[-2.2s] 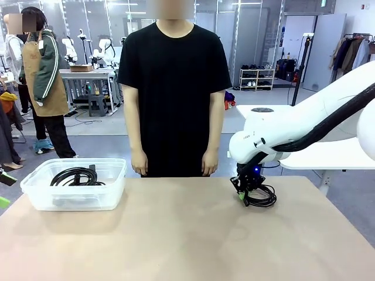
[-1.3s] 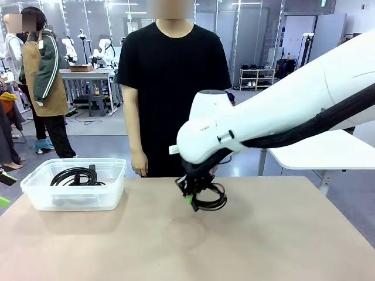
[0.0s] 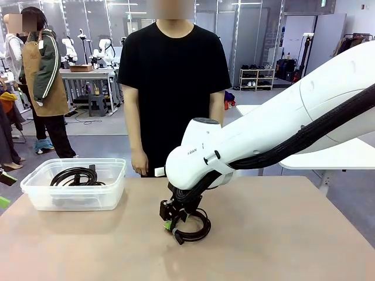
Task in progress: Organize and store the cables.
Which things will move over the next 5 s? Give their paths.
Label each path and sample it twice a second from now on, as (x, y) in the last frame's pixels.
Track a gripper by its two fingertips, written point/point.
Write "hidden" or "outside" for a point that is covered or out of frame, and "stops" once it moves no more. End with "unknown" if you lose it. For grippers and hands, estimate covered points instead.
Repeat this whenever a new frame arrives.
robot's left gripper: (6, 205)/(14, 184) (20, 205)/(28, 184) (68, 202)/(70, 184) (131, 206)/(119, 191) (167, 211)/(148, 196) (174, 212)/(155, 198) (175, 212)/(155, 198) (180, 221)/(155, 212) (182, 228)/(155, 227) (185, 225)/(158, 231) (175, 231)/(170, 233)
robot's right gripper: (182, 222)/(167, 227) (205, 201)/(184, 208) (254, 188)/(240, 197) (312, 187)/(306, 199) (346, 195)/(344, 210) (350, 196)/(350, 213) stops

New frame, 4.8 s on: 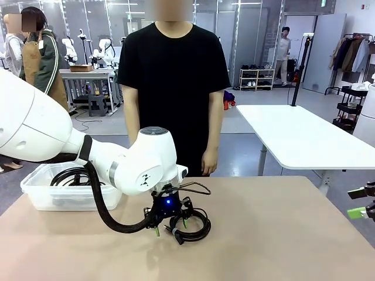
coiled black cable: (190, 225) (190, 225) (192, 230) (182, 215) (172, 201) (160, 191) (124, 174) (83, 166) (80, 170) (76, 177) (76, 177)
robot's left gripper: (182, 228)/(163, 234) (180, 229)/(165, 233) (176, 230)/(171, 232) (170, 201)/(165, 202) (152, 191)/(147, 192) (151, 190)/(146, 191) (105, 167)/(101, 167) (65, 164)/(61, 164) (63, 167)/(59, 168) (69, 164)/(48, 167) (70, 163)/(47, 167)

